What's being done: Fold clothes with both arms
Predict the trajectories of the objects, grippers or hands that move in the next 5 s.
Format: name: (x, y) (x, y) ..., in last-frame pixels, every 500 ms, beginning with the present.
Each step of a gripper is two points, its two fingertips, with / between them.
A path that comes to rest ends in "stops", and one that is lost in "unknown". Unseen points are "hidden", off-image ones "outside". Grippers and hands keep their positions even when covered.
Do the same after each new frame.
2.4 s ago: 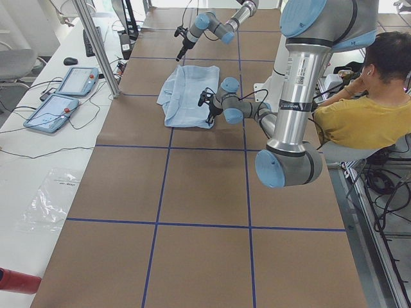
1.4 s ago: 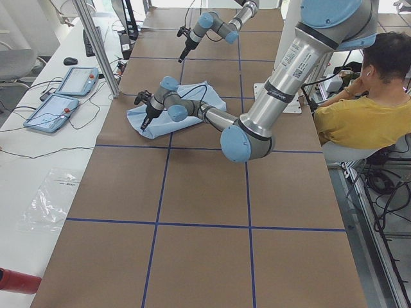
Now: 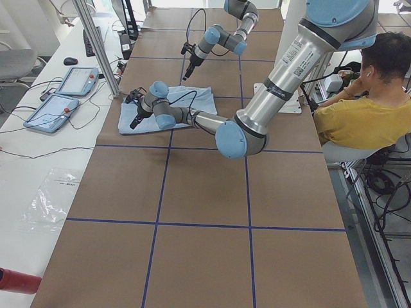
robot's left gripper: (132, 128)/(141, 118) (134, 129)/(143, 118) (135, 130)/(144, 119) (135, 130)/(144, 120) (135, 130)/(144, 120) (136, 130)/(145, 120) (136, 130)/(145, 120) (138, 130)/(147, 120) (139, 130)/(148, 119) (149, 126)/(157, 114) (186, 120)/(190, 107)
robot's right gripper: (183, 79)/(187, 71) (197, 90)/(194, 80) (204, 93)/(199, 84) (204, 93)/(201, 87) (204, 92)/(202, 89) (203, 91)/(203, 90) (200, 88)/(200, 88) (200, 79)/(200, 79) (201, 81)/(201, 78) (194, 79)/(196, 72) (186, 73)/(190, 66)

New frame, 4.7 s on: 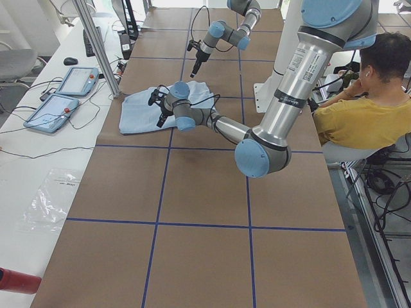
robot's left gripper: (159, 125)/(166, 112) (194, 121)/(197, 108) (207, 122)/(208, 109) (210, 122)/(211, 111) (210, 119)/(211, 117) (210, 121)/(210, 121) stops
robot's right gripper: (191, 77)/(194, 70) (186, 72)/(189, 66) (185, 72)/(189, 66) (186, 72)/(189, 66) (186, 72)/(189, 66) (188, 75)/(193, 69) (200, 88)/(208, 85) (206, 98)/(214, 94) (207, 99)/(214, 96) stops

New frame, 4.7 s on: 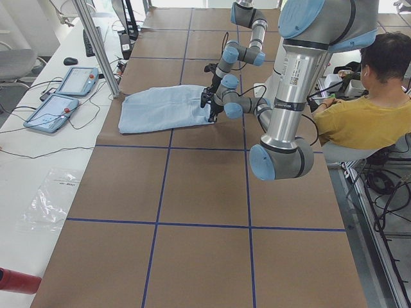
light blue shirt: (166, 109) (166, 109) (167, 108) (173, 106) (184, 103) (199, 100) (196, 103) (192, 105) (188, 107) (186, 108) (184, 107)
robot's left gripper: (209, 122)/(209, 121) (209, 121)/(209, 121) (210, 117)/(210, 116) (213, 101)/(213, 101) (231, 84)/(231, 84) (241, 80)/(241, 80) (225, 90)/(225, 90) (203, 96)/(203, 96) (185, 106)/(185, 106) (173, 119)/(174, 119) (169, 123)/(171, 117)
robot's right gripper: (208, 99)/(212, 98) (208, 99)/(211, 98) (208, 96)/(208, 96) (209, 82)/(209, 82) (224, 70)/(224, 70) (229, 65)/(229, 65) (215, 72)/(215, 72) (190, 79)/(190, 79) (170, 87)/(171, 87) (166, 93)/(166, 93) (163, 95)/(166, 93)

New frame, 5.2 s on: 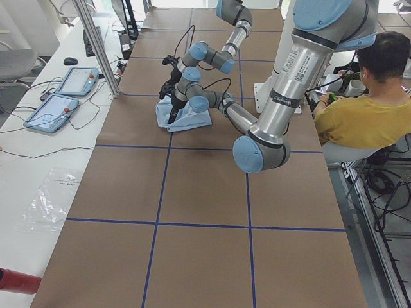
light blue shirt: (183, 107) (183, 107) (180, 109) (172, 117) (170, 119) (170, 119) (170, 119) (170, 119) (171, 118) (180, 109) (189, 101)
robot's left gripper: (169, 123)/(172, 113) (170, 127)/(173, 116) (165, 132)/(168, 124) (149, 134)/(149, 133) (143, 135)/(146, 131) (141, 137)/(148, 126) stops
robot's right gripper: (161, 95)/(166, 91) (159, 85)/(165, 79) (159, 81)/(164, 76) (159, 81)/(164, 76) (161, 84)/(168, 78) (177, 90)/(185, 85) (182, 93)/(190, 90) (181, 96)/(186, 95) (185, 92)/(185, 92) (202, 79)/(202, 79) (212, 76)/(213, 75)

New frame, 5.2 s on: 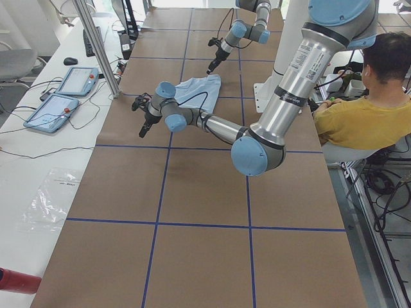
robot's left gripper: (141, 137)/(149, 125) (143, 137)/(151, 126) (144, 139)/(151, 127) (145, 140)/(152, 129) (145, 140)/(152, 129) (145, 140)/(152, 128) (146, 138)/(153, 126) (155, 137)/(164, 126) (150, 150)/(164, 141) (154, 187)/(171, 174) (165, 228)/(178, 208)
robot's right gripper: (208, 74)/(210, 73) (188, 77)/(193, 71) (178, 85)/(181, 77) (178, 88)/(180, 79) (178, 87)/(179, 77) (170, 77)/(170, 66) (165, 68)/(165, 59) (169, 49)/(169, 41) (179, 23)/(177, 16) (193, 7)/(190, 0) (214, 7)/(212, 1)

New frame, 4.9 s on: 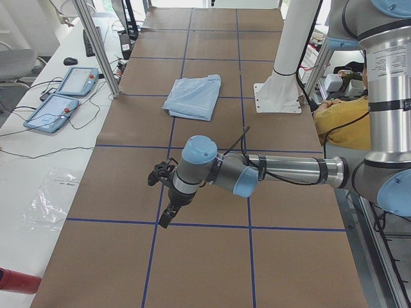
robot's left gripper: (164, 224)/(178, 206) (179, 231)/(187, 208) (184, 233)/(191, 209) (185, 233)/(192, 210) (185, 233)/(192, 209) (187, 234)/(194, 211) (188, 235)/(195, 212) stops

